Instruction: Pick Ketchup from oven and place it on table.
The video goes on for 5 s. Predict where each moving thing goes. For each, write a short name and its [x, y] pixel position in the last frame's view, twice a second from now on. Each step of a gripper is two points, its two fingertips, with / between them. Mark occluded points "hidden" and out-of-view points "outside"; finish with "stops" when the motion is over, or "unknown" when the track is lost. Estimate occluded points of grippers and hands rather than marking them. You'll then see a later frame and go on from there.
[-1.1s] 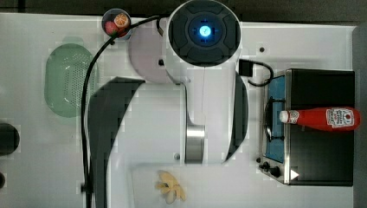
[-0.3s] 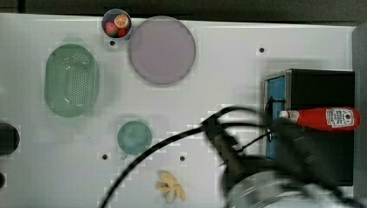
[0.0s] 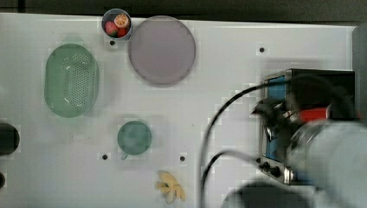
red ketchup bottle: [323, 118] [323, 118] [323, 118] [323, 118] [324, 117] [326, 115] [327, 115] [327, 113] [317, 97] hidden [181, 107]
gripper: [280, 155]/[262, 115] [310, 140]/[303, 105] [344, 135]/[341, 100] [336, 126]/[336, 96] [325, 132]/[327, 104] [334, 126]/[336, 105] [331, 132]/[332, 110] [354, 126]/[352, 101] [318, 108]/[311, 79] [219, 89]/[203, 65] [184, 104]/[169, 87]

